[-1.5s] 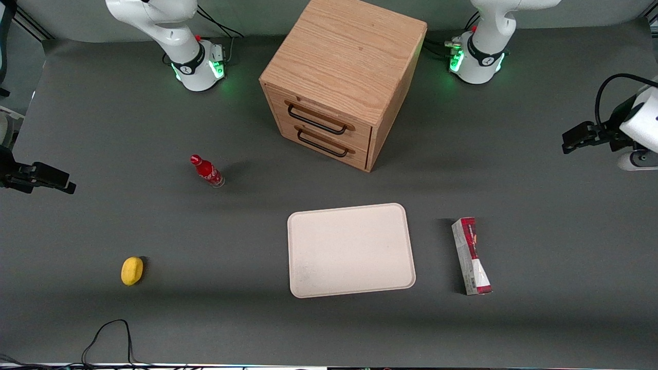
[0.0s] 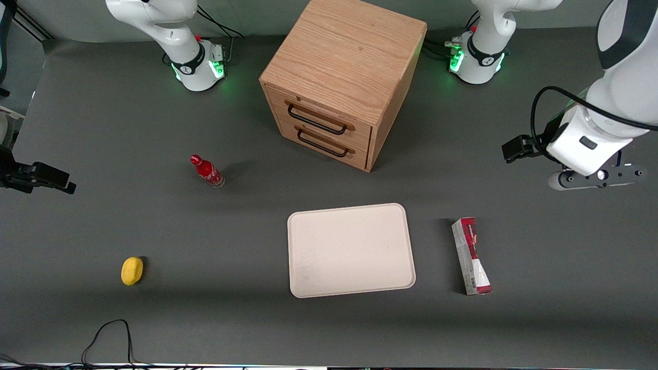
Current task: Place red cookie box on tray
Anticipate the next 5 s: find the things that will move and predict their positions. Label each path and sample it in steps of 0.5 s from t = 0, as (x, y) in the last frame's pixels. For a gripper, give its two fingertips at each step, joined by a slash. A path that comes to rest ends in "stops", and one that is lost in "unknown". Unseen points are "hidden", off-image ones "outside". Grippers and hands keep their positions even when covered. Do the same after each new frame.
red and white cookie box: (471, 256) (471, 256) (471, 256) (471, 256) (471, 256) (471, 256) (471, 256) (481, 239) (509, 190) (529, 153) (476, 190)
gripper: (509, 159)/(552, 154) (501, 171)/(542, 167) (473, 203)/(507, 199) (458, 224)/(489, 221) (454, 238)/(482, 234) (456, 244)/(480, 242) (467, 244)/(470, 244) (476, 238)/(478, 238) (516, 174)/(519, 174) (527, 134)/(530, 134) (481, 171)/(484, 171)

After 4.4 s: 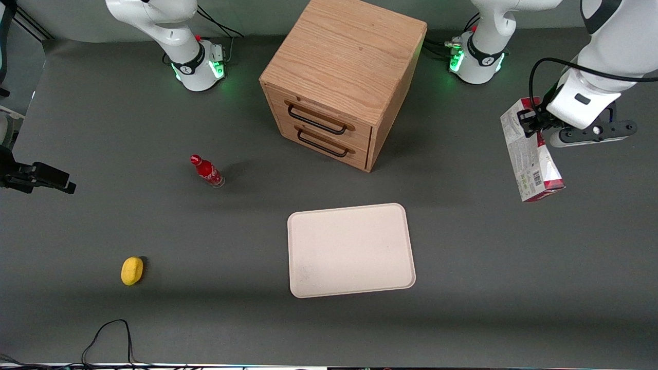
red and white cookie box: (532, 150) (492, 179) (419, 229) (397, 247) (394, 246) stops
gripper: (526, 135)/(529, 134) (497, 161)/(500, 160) (404, 221)/(407, 220) (390, 238)/(393, 238) (388, 238)/(390, 238) (385, 238)/(394, 237) (378, 241)/(409, 236) (434, 216)/(468, 211) (499, 169)/(538, 165) (561, 152)/(603, 151) unknown

